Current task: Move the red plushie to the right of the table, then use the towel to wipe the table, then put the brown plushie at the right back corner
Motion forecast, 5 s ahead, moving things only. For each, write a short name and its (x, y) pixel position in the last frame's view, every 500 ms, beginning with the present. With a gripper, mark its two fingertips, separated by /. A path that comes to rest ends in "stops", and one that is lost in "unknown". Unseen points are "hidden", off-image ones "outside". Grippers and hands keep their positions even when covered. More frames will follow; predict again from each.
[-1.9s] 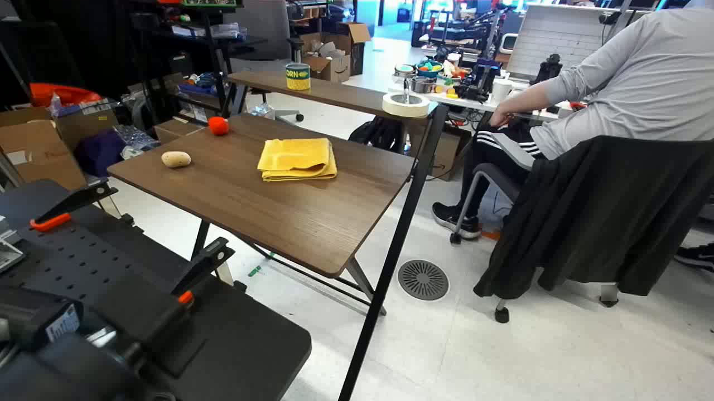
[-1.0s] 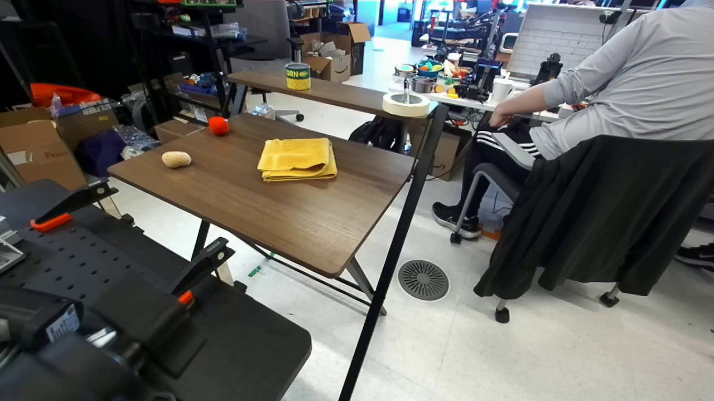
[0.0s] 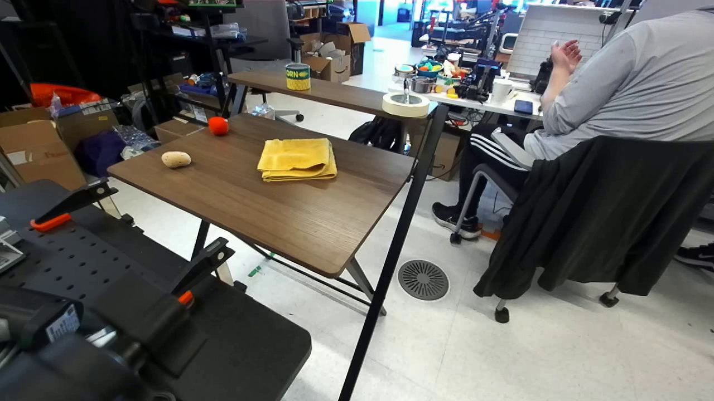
gripper: (180, 1)/(149, 8) (140, 52)/(115, 41) (141, 85)/(113, 69) (152, 42)/(135, 15) (149, 50)/(127, 26) (161, 59)/(128, 57) (203, 51)/(174, 48) (214, 47)/(183, 45) (214, 59)/(183, 57) (207, 88)/(176, 83) (237, 110)/(210, 102)

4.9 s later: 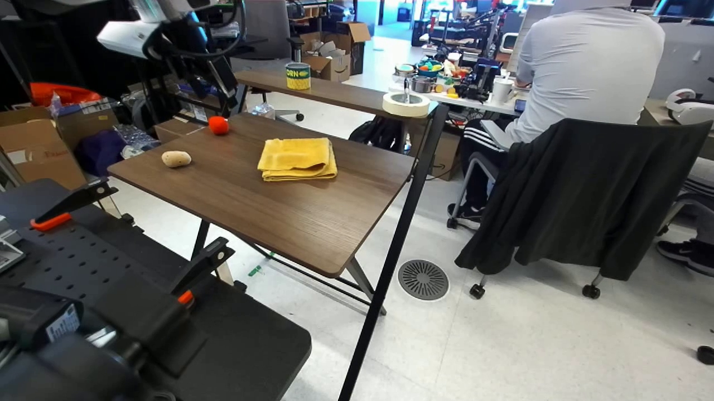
red tomato plushie: (219, 126) (219, 126) (219, 126) (219, 126) (219, 126) (219, 126) (229, 120) (253, 106) (290, 112) (344, 151) (357, 180)
gripper: (234, 106)/(206, 99) (236, 120)/(212, 108) (218, 111)/(193, 98) (229, 127)/(206, 115) (232, 139)/(209, 126) (228, 125)/(205, 112) (230, 134)/(220, 128) (240, 116)/(233, 111) (300, 114)/(294, 110) (362, 160)/(359, 154) (361, 206)/(361, 198)

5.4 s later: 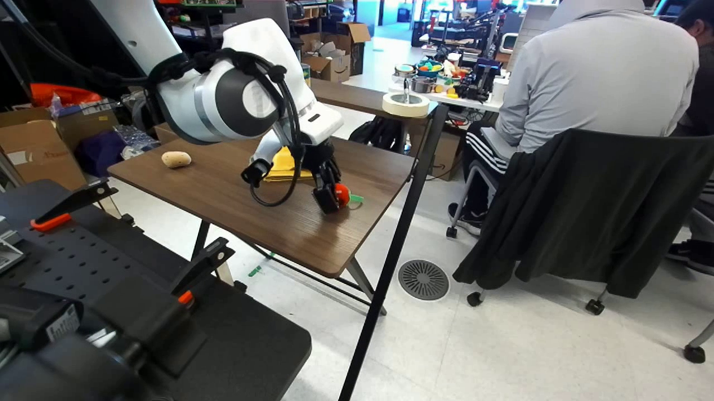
red tomato plushie: (339, 195) (333, 182) stops
folded yellow towel: (297, 159) (297, 159) (295, 158) (295, 157) (289, 157) (266, 158) (244, 158) (248, 158) (251, 154) (283, 158) (278, 150)
gripper: (341, 210)/(341, 202) (332, 198)/(332, 177) (301, 148)/(298, 122) (277, 159)/(275, 133) (279, 179)/(279, 154) (236, 182)/(235, 159) (221, 183)/(221, 162) (231, 182)/(228, 162) (234, 176)/(230, 157) (276, 185)/(276, 165) (259, 172)/(261, 154)

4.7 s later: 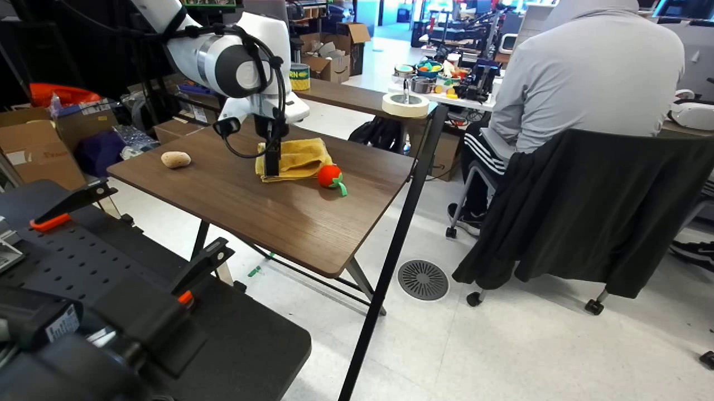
folded yellow towel: (293, 159) (264, 143) (267, 142) (268, 143) (264, 140) (259, 137) (255, 135) (251, 133) (257, 135) (273, 142) (282, 147)
gripper: (276, 183)/(277, 165) (244, 163)/(246, 145) (250, 162)/(249, 145) (257, 113)/(247, 103) (301, 127)/(285, 119) (297, 150)/(283, 134) (278, 117)/(264, 100) (265, 126)/(253, 112) (260, 155)/(250, 138) (274, 161)/(264, 147) (317, 177)/(310, 167)

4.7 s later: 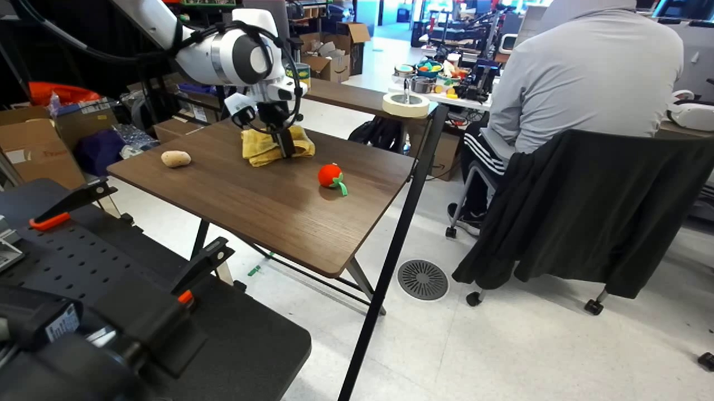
folded yellow towel: (278, 145) (285, 148) (292, 150) (295, 151) (297, 151) (291, 147) (279, 142) (266, 138) (259, 139) (254, 144) (248, 149)
gripper: (290, 165)/(280, 153) (317, 177)/(310, 168) (302, 153)/(295, 145) (301, 153)/(294, 143) (305, 169)/(296, 156) (327, 174)/(319, 160) (296, 160)/(284, 147) (262, 150)/(248, 138) (318, 166)/(308, 153) (331, 173)/(322, 159) (269, 164)/(256, 153)

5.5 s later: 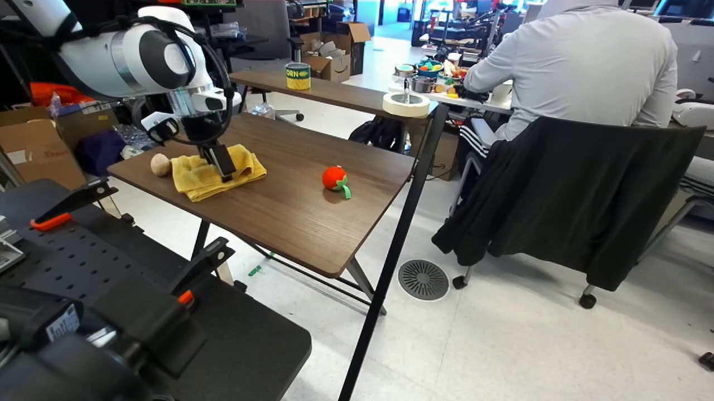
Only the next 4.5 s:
folded yellow towel: (218, 172) (213, 202) (271, 208) (285, 196) (259, 171) (241, 156) (224, 150) stops
gripper: (232, 187)/(220, 178) (222, 210)/(216, 205) (284, 216)/(280, 208) (309, 217)/(305, 200) (272, 186)/(264, 168) (257, 170)/(246, 153) (210, 126)/(195, 117) (176, 136)/(158, 129) (177, 156)/(157, 148) (174, 172)/(154, 164)

